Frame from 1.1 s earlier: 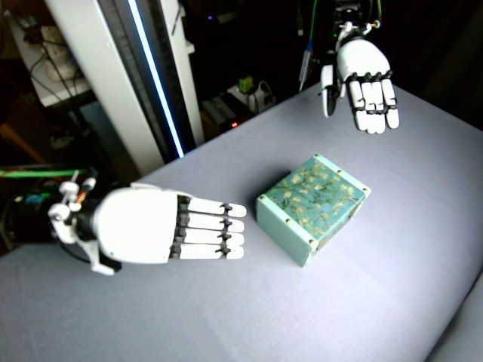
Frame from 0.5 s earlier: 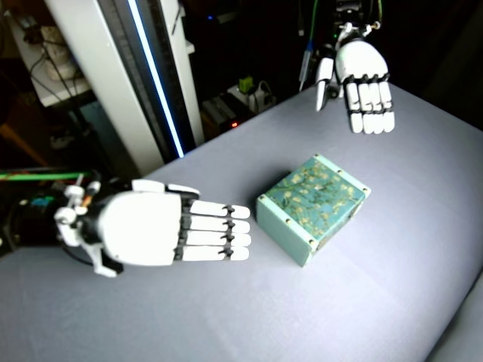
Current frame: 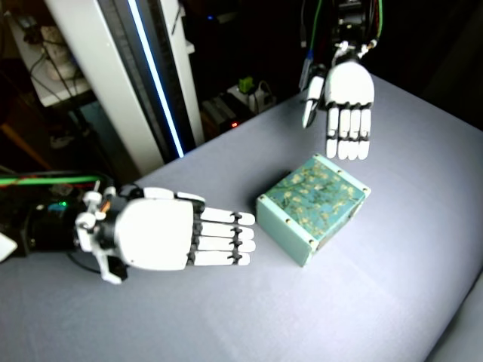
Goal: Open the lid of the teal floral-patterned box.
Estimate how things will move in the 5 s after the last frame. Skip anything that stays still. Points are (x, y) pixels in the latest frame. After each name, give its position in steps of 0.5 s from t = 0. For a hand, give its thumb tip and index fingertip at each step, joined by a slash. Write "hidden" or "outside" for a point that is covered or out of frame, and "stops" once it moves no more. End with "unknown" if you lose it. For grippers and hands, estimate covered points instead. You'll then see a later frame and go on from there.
teal floral-patterned box: (312, 208) (312, 208) (313, 208) (314, 208) (314, 208) (314, 208) (314, 208) (314, 208) (317, 209) (319, 210) (323, 209)
left robot hand: (204, 201)/(254, 219) (210, 200)/(260, 219) (214, 199)/(263, 217) (221, 195)/(271, 213) (221, 192)/(271, 215) (222, 189)/(272, 217) (221, 189)/(271, 218) (221, 188)/(271, 219) (224, 187)/(274, 219) (225, 184)/(276, 218) (228, 179)/(281, 217)
right robot hand: (305, 127)/(331, 157) (304, 130)/(330, 162) (306, 132)/(333, 163) (309, 134)/(335, 165) (313, 139)/(336, 167) (317, 143)/(336, 169) (319, 144)/(337, 170) (321, 145)/(338, 170) (324, 145)/(342, 170) (325, 145)/(346, 170) (328, 142)/(356, 169)

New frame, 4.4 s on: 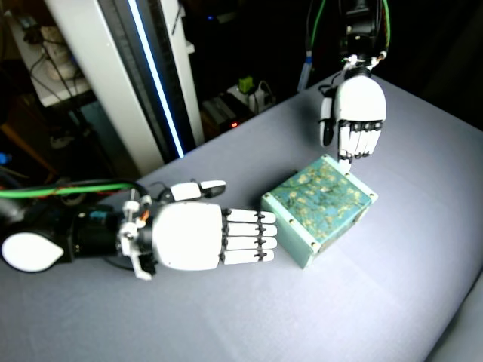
teal floral-patterned box: (318, 210) (322, 209) (326, 208) (330, 209) (334, 210) (337, 211) (340, 212) (342, 213) (343, 215) stops
left robot hand: (225, 185)/(275, 218) (227, 180)/(280, 217) (230, 176)/(285, 217) (238, 175)/(296, 221) (247, 174)/(308, 227) (258, 177)/(320, 234) (273, 190)/(332, 243) (277, 191)/(337, 246) (278, 192)/(339, 252) (279, 201)/(340, 259) (280, 209)/(340, 267)
right robot hand: (325, 146)/(344, 170) (328, 143)/(354, 169) (331, 140)/(365, 168) (332, 142)/(378, 169) (332, 145)/(392, 171) (336, 149)/(406, 173) (349, 157)/(414, 176) (356, 160)/(418, 179) (361, 163)/(424, 181) (371, 158)/(432, 174) (380, 154)/(440, 167)

